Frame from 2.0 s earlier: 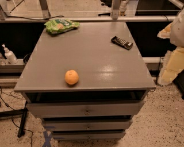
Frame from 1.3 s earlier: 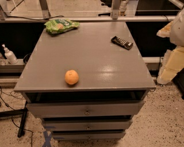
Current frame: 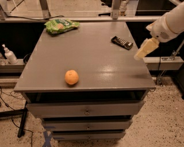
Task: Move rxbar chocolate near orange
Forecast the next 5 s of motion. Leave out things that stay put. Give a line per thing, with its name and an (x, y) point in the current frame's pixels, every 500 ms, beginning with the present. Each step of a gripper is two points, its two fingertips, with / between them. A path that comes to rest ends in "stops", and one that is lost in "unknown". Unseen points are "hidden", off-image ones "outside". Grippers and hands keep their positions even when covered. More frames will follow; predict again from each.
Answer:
robot gripper with yellow fingers: (136, 58)/(147, 28) (129, 55)/(143, 30) (126, 55)/(141, 31) (124, 53)/(139, 31) (122, 49)/(138, 31) (120, 47)/(137, 31) (120, 46)/(138, 33) (121, 46)/(137, 34) (124, 44)/(133, 36) (127, 41)/(129, 38) (129, 41)/(129, 39)

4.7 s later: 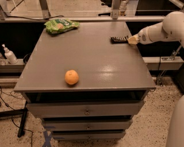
black rxbar chocolate bar: (121, 40) (121, 40) (122, 40) (123, 41) (127, 47) (129, 53) (126, 59) (122, 65) (115, 68) (108, 71) (102, 73)
robot gripper with yellow fingers: (128, 41)/(129, 39) (129, 41)/(129, 39) (130, 40)/(130, 37) (132, 39)/(132, 37) (135, 42)/(135, 40) (137, 48)/(137, 45) (134, 56)/(134, 54) (130, 64)/(130, 61) (122, 69)/(122, 66) (114, 72)/(115, 69) (107, 73)/(108, 70)

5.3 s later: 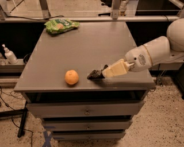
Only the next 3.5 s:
black rxbar chocolate bar: (98, 74) (94, 75) (92, 77) (93, 78) (96, 82) stops
robot gripper with yellow fingers: (103, 74)/(104, 71) (99, 76)/(100, 73) (97, 79)/(97, 75) (97, 79)/(99, 74) (97, 80)/(102, 72) (105, 74)/(112, 60) (112, 67)/(123, 47) (120, 58)/(134, 34)

